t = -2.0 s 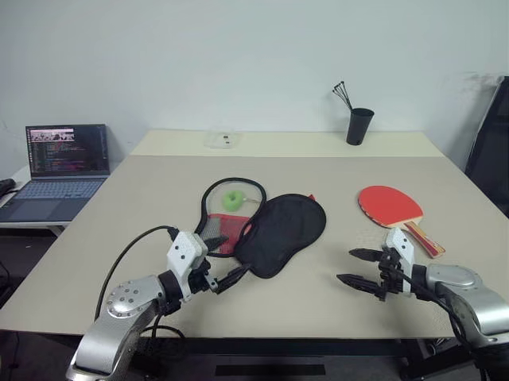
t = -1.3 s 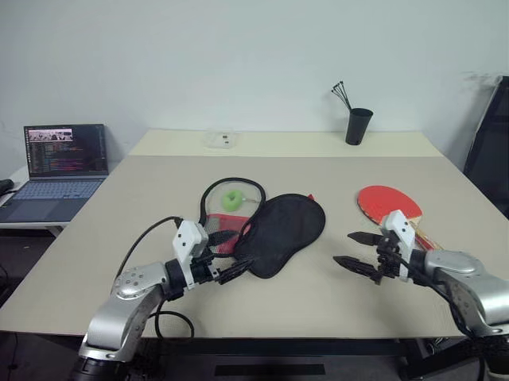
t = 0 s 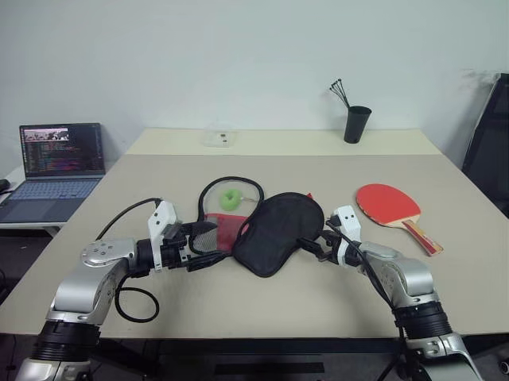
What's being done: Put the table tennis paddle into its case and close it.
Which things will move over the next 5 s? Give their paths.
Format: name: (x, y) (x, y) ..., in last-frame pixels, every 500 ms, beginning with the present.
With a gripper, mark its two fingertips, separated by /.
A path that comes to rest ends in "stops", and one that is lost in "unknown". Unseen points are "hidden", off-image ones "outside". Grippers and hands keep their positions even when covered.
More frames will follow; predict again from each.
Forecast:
red and black paddle case: (258, 225) (258, 225) (257, 225) (255, 225) (254, 223) (266, 223) (281, 227) (285, 226) (287, 228) (285, 228) (282, 228)
green ring zipper pull: (231, 199) (231, 199) (229, 200) (228, 200) (227, 201) (236, 201) (248, 203) (251, 204) (253, 204) (251, 204) (247, 204)
left gripper: (218, 225)/(229, 254) (219, 226)/(229, 255) (219, 227)/(230, 255) (219, 228)/(230, 256) (223, 228)/(236, 256) (237, 228)/(249, 257) (253, 229)/(264, 260) (258, 229)/(266, 260) stops
right gripper: (317, 233)/(297, 240) (318, 236)/(296, 244) (304, 237)/(285, 241) (290, 238)/(277, 239) (282, 237)/(278, 234) (303, 238)/(299, 236) (320, 240)/(317, 238) (322, 235)/(319, 233) (344, 225)/(341, 224) (336, 237)/(332, 234) (326, 238)/(314, 243)

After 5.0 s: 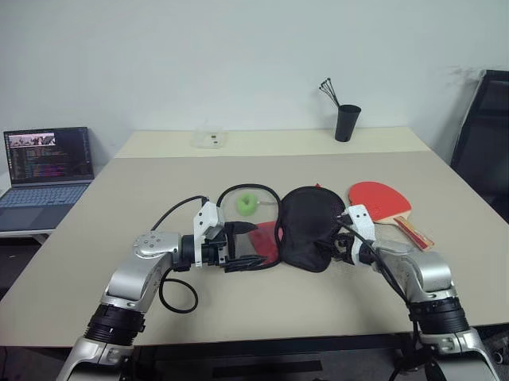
red table tennis paddle: (386, 210) (386, 210) (386, 210) (386, 210) (386, 210) (384, 209) (385, 208) (361, 183) (318, 192) (313, 204) (313, 205)
left gripper: (258, 227)/(267, 258) (258, 227)/(267, 258) (258, 227)/(268, 258) (261, 228)/(270, 259) (269, 227)/(277, 260) (273, 225)/(280, 258) (272, 225)/(279, 258) (267, 230)/(275, 263) (257, 228)/(266, 260) stops
right gripper: (326, 238)/(314, 243) (328, 237)/(324, 235) (332, 229)/(328, 227) (358, 207)/(341, 215) (418, 206)/(394, 212) (407, 224)/(386, 229) (397, 221)/(389, 225) (373, 201)/(366, 204) (329, 214)/(322, 216) (321, 224)/(313, 226) (321, 224)/(313, 226)

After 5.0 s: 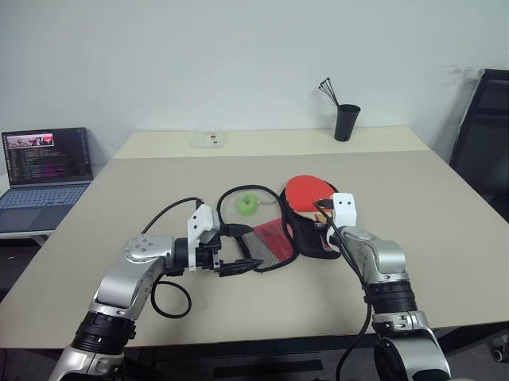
red table tennis paddle: (313, 205) (313, 207) (314, 207) (313, 208) (313, 210) (313, 210) (313, 210) (314, 210) (317, 211) stops
red and black paddle case: (283, 223) (283, 223) (283, 223) (283, 223) (283, 223) (283, 223) (283, 223) (283, 223) (286, 223) (301, 215) (317, 217)
left gripper: (254, 229)/(263, 261) (254, 231)/(262, 263) (253, 232)/(262, 263) (252, 232)/(261, 264) (252, 233)/(261, 264) (251, 232)/(261, 264) (227, 229)/(243, 256) (213, 231)/(216, 233) (235, 232)/(237, 235) (269, 202)/(271, 206) (306, 193)/(308, 196)
right gripper: (321, 224)/(313, 226) (322, 223)/(307, 223) (324, 226)/(310, 227) (325, 229)/(315, 232) (326, 233)/(316, 237) (325, 228)/(305, 234) (320, 217)/(295, 234) (325, 206)/(305, 225) (337, 212)/(318, 231) (356, 209)/(336, 227) (372, 208)/(350, 223)

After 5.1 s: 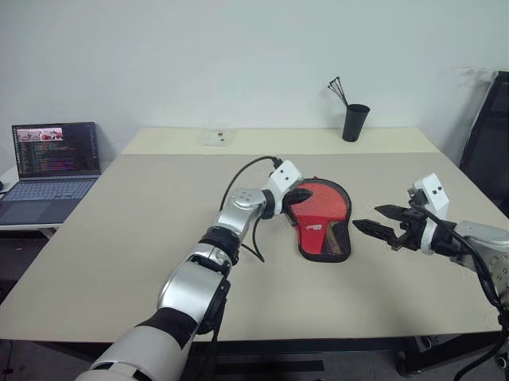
red table tennis paddle: (321, 211) (317, 211) (316, 211) (309, 211) (293, 218) (283, 238) (293, 257) stops
red and black paddle case: (319, 217) (316, 217) (314, 217) (309, 217) (294, 224) (284, 245) (294, 266) (296, 270) stops
green ring zipper pull: hidden (250, 202) (249, 203) (244, 205) (237, 208) (234, 212) (239, 216) stops
left gripper: (311, 191)/(313, 194) (274, 209)/(275, 212) (259, 214)/(261, 217) (255, 219)/(257, 222) (242, 244)/(244, 247) (235, 271)/(236, 274) (236, 282)/(236, 285) (237, 282)/(237, 285) (237, 280)/(237, 283) (234, 268)/(234, 271) (229, 245)/(232, 250)
right gripper: (374, 208)/(352, 222) (365, 215)/(342, 223) (352, 218)/(330, 226) (337, 223)/(321, 228) (311, 234)/(306, 235) (297, 254)/(294, 256) (308, 276)/(305, 279) (313, 280)/(310, 282) (312, 279)/(309, 282) (305, 256)/(295, 267) (296, 230)/(278, 251)

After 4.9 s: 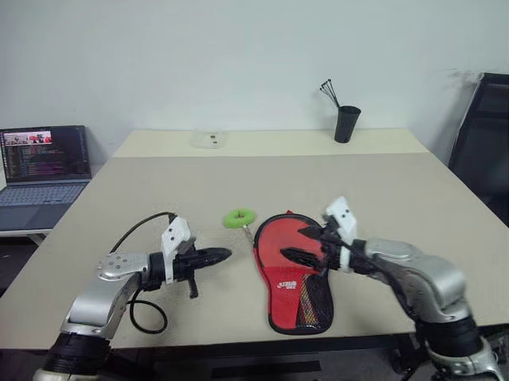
green ring zipper pull: (239, 218) (243, 217) (241, 217) (243, 216) (243, 216) hidden hidden hidden hidden hidden (313, 216)
left gripper: (231, 251)/(232, 254) (215, 207)/(234, 222) (226, 208)/(247, 219) (242, 217)/(247, 220) (241, 217)/(244, 220) (248, 210)/(251, 213) (256, 201)/(258, 204) (272, 196)/(274, 199) (292, 203)/(295, 206) (312, 209)/(315, 213) (304, 184)/(325, 199)
right gripper: (297, 230)/(279, 251) (288, 230)/(268, 250) (290, 231)/(270, 250) (292, 231)/(271, 249) (282, 229)/(262, 244) (283, 233)/(263, 250) (283, 239)/(262, 257) (282, 243)/(260, 262) (279, 245)/(258, 264) (276, 247)/(256, 266) (275, 248)/(254, 268)

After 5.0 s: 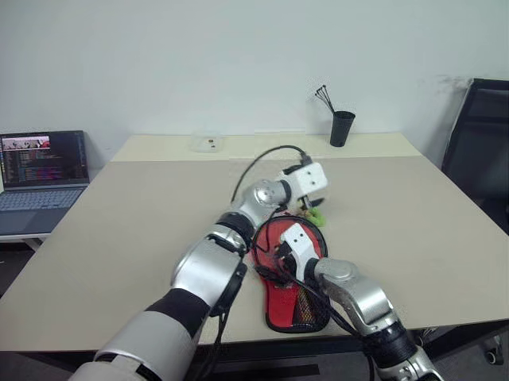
red table tennis paddle: (289, 262) (292, 261) (293, 261) (292, 261) (294, 261) (295, 261) (298, 262) (309, 264) (316, 266) (320, 268) (320, 268)
red and black paddle case: (291, 271) (293, 271) (295, 271) (294, 271) (296, 271) (297, 272) (300, 272) (310, 274) (317, 276) (321, 279) (321, 279)
green ring zipper pull: (313, 216) (314, 215) (315, 215) (314, 215) (316, 215) (320, 216) (338, 220) (358, 247) (372, 301) (374, 364) (360, 371)
left gripper: (304, 184)/(325, 199) (254, 175)/(270, 198) (283, 239)/(295, 268) (287, 241)/(299, 270) (288, 243)/(300, 273) (291, 242)/(301, 272) (294, 243)/(303, 272) (305, 245)/(314, 274) (315, 246)/(325, 275) (321, 248)/(332, 276) (321, 248)/(332, 276)
right gripper: (275, 248)/(254, 268) (297, 254)/(282, 277) (324, 219)/(308, 236) (328, 200)/(308, 209) (321, 209)/(307, 217) (321, 214)/(316, 217) (338, 217)/(335, 221) (358, 243)/(355, 246) (368, 294)/(365, 298) (369, 355)/(367, 360) (356, 361)/(354, 366)

